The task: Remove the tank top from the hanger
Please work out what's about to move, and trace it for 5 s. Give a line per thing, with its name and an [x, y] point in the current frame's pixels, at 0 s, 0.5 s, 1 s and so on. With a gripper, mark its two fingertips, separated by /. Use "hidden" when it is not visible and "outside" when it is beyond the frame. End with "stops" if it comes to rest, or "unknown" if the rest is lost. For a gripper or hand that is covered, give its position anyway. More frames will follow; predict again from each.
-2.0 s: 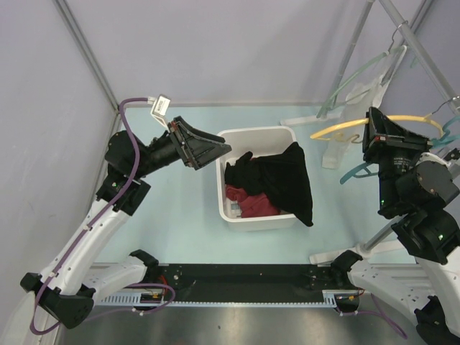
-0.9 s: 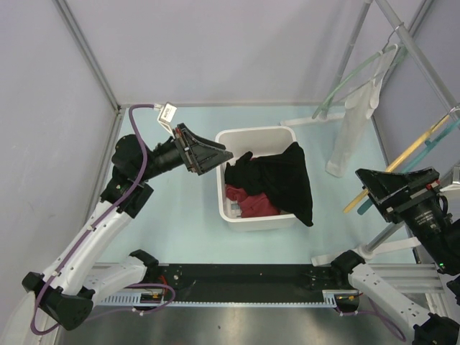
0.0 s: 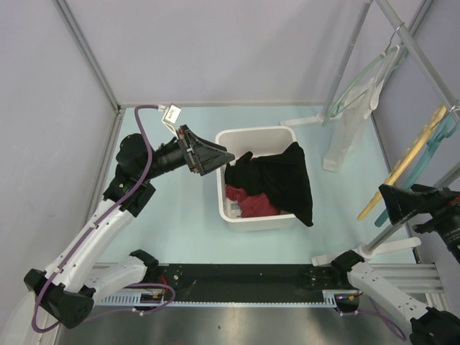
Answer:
white tank top: [354, 119] [354, 119] [354, 119] [352, 120] [352, 120] [352, 121] [354, 120] [338, 112] [309, 115] [287, 117] [254, 155]
pale green hanger: [365, 80] [366, 82] [367, 83] [367, 83] [368, 82] [369, 82] [370, 74] [362, 67] [328, 91] [295, 85] [274, 107]
yellow hanger: [406, 159] [407, 161] [404, 158] [403, 153] [402, 150] [402, 149] [401, 147] [400, 146] [399, 145] [399, 145] [400, 141]
teal hanger: [420, 167] [416, 167] [413, 165] [410, 162] [411, 163] [408, 159] [406, 156] [405, 155] [404, 154] stops
robot's left gripper: [226, 149]/[233, 155] [227, 150]/[235, 156] [223, 154]/[232, 163] [218, 158]/[228, 169] [218, 159]/[228, 170] [219, 159]/[229, 170] [219, 160]/[228, 170] [218, 161]/[228, 171] [227, 155]/[236, 165] [217, 118]/[229, 140] [211, 92]/[227, 113]
robot's right gripper: [380, 182]/[410, 182] [365, 155]/[392, 149] [336, 93]/[361, 105] [329, 84]/[353, 96] [344, 79]/[364, 90] [350, 84]/[354, 88] [356, 75]/[358, 76] [346, 75]/[348, 76] [322, 104]/[323, 104] [311, 117]/[311, 116] [300, 137]/[300, 136]

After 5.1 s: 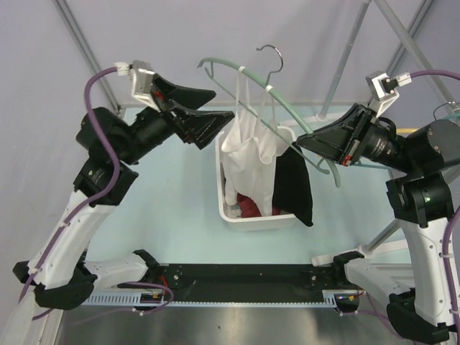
white tank top: [250, 160] [252, 169] [248, 166] [248, 166] [266, 176] [267, 179] [262, 183] [261, 184] [260, 183] [260, 187] [260, 187]
pale green hanger: [272, 109] [272, 128] [278, 144] [286, 153] [300, 136] [285, 118] [268, 124] [260, 107] [248, 69] [249, 101] [237, 116]
teal hanger: [405, 150] [405, 149] [404, 147] [405, 146] stops
robot's left gripper: [215, 92]/[232, 112] [237, 104]/[246, 111] [227, 98]/[227, 98] [207, 84]/[207, 84] [218, 97]/[234, 99] [225, 91]/[232, 101] [257, 101]/[260, 94] [273, 78]/[273, 78] [267, 72]/[267, 72] [266, 99]/[266, 99] [248, 117]/[247, 117]
robot's right gripper: [298, 140]/[298, 139] [298, 158]/[297, 158] [299, 173]/[299, 172] [307, 195]/[307, 194] [316, 175]/[316, 174] [296, 147]/[296, 146] [283, 158]/[284, 156] [278, 158]/[282, 153] [286, 160]/[300, 148] [270, 175]/[279, 160] [242, 197]/[251, 180]

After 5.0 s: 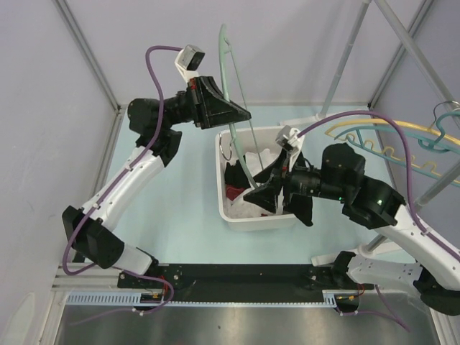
pale green hanger: [236, 115] [238, 130] [244, 133] [284, 99] [321, 75] [357, 64] [367, 76] [375, 85] [377, 81] [365, 73] [377, 76]
yellow hanger: [402, 133] [401, 133] [401, 133] [401, 135] [400, 136] [401, 137] [403, 140] [405, 143] [408, 131] stops
robot's left gripper: [248, 115]/[248, 116] [245, 122]/[245, 122] [227, 109]/[221, 115] [196, 122]/[207, 129] [185, 130]/[198, 139] [184, 136]/[197, 146] [185, 143]/[197, 152] [186, 144]/[198, 154] [187, 142]/[199, 153] [184, 145]/[195, 157] [185, 145]/[196, 157]
robot's right gripper: [243, 196]/[252, 179] [238, 199]/[239, 197] [232, 200]/[232, 200] [240, 133]/[240, 133] [260, 77]/[260, 77] [317, 31]/[317, 32] [330, 46]/[330, 47] [339, 50]/[338, 51] [349, 45]/[348, 45] [334, 33]/[334, 33] [353, 36]/[353, 37]

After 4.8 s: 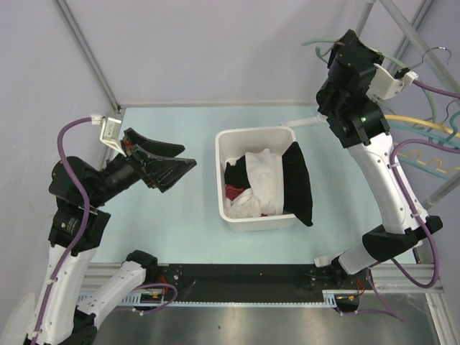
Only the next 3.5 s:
pale green hanger: [377, 73] [379, 83] [382, 91] [388, 90] [394, 89] [390, 90] stops
robot's left gripper: [185, 145]/[195, 158] [186, 145]/[196, 157] [188, 149]/[198, 161] [190, 157]/[199, 167] [193, 158]/[203, 167] [193, 160]/[204, 168] [197, 181]/[207, 188] [211, 208]/[215, 217]
robot's right gripper: [350, 33]/[350, 34] [358, 41]/[358, 42] [350, 37]/[341, 68] [328, 49]/[334, 83] [329, 73]/[341, 104] [245, 104]/[275, 99] [241, 209]/[256, 195] [257, 227]/[266, 214]

